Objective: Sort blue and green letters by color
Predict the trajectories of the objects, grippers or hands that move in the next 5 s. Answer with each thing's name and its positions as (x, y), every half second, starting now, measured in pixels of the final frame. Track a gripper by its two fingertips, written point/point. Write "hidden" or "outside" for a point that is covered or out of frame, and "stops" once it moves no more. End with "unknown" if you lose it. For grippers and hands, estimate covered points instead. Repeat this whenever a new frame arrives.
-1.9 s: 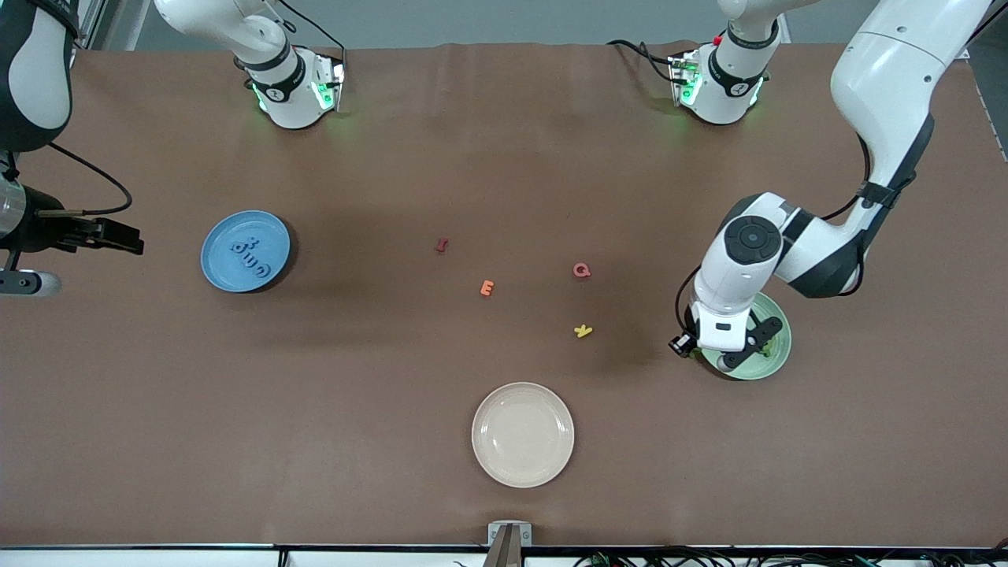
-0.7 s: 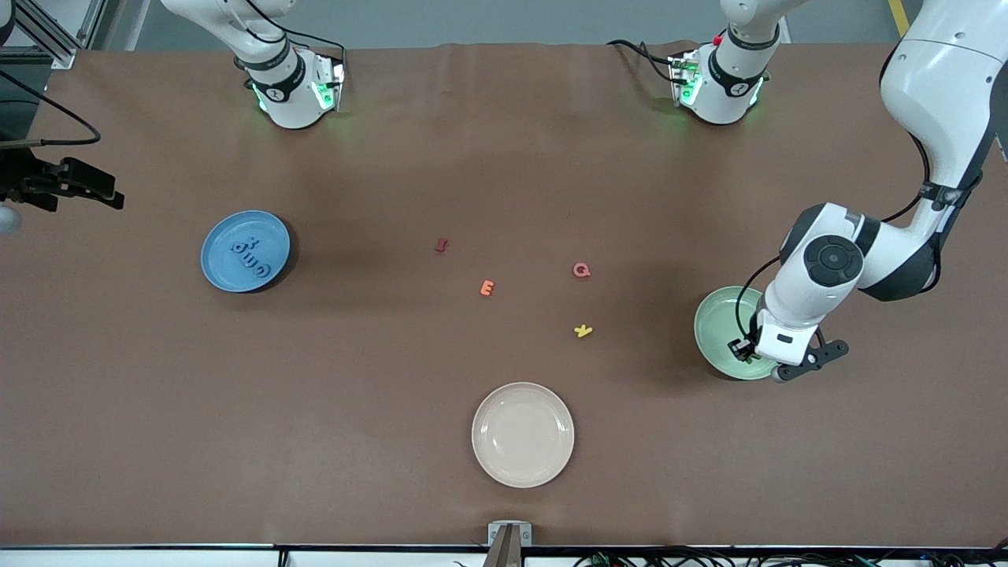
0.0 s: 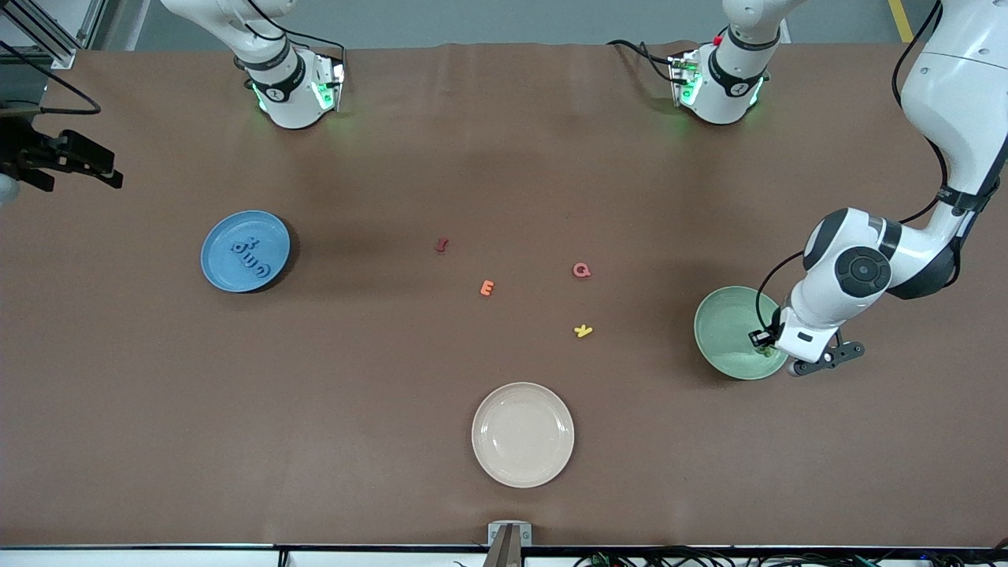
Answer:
robot's left gripper: (761, 346)/(775, 341) (762, 344)/(776, 339) (760, 346)/(781, 338) (758, 357)/(798, 343) (752, 353)/(799, 340) (791, 337)/(847, 319) (819, 307)/(880, 293) (761, 261)/(824, 254) (736, 240)/(800, 237) (810, 215)/(882, 215) (826, 204)/(895, 202)

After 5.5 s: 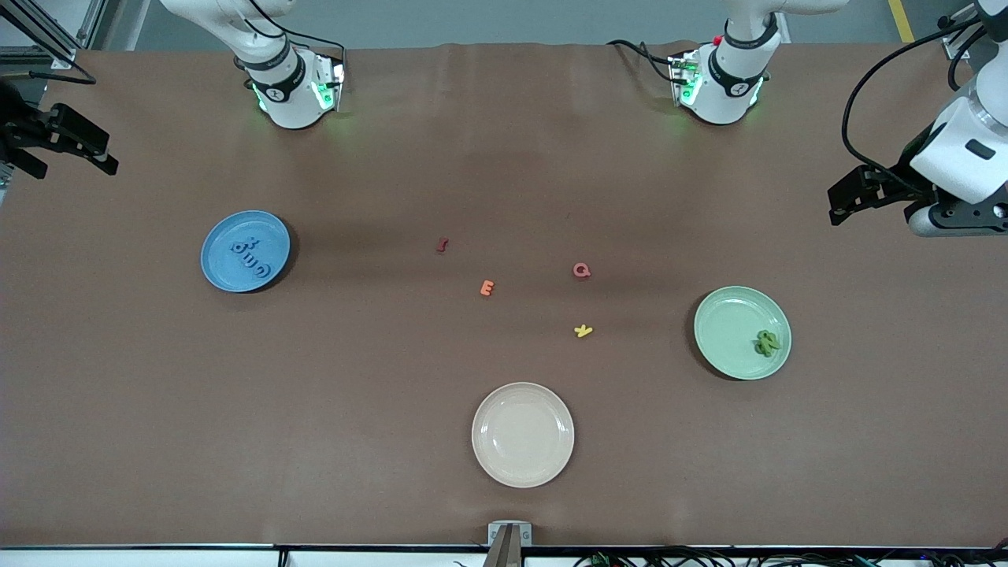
robot's left gripper: (834, 221)/(903, 219) (841, 224)/(908, 221) (846, 222)/(914, 218) (852, 218)/(920, 214) (856, 219)/(923, 214) (855, 219)/(922, 214) (853, 218)/(920, 214) (849, 218)/(916, 214) (848, 217)/(916, 213) (832, 206)/(900, 205) (833, 206)/(901, 204)

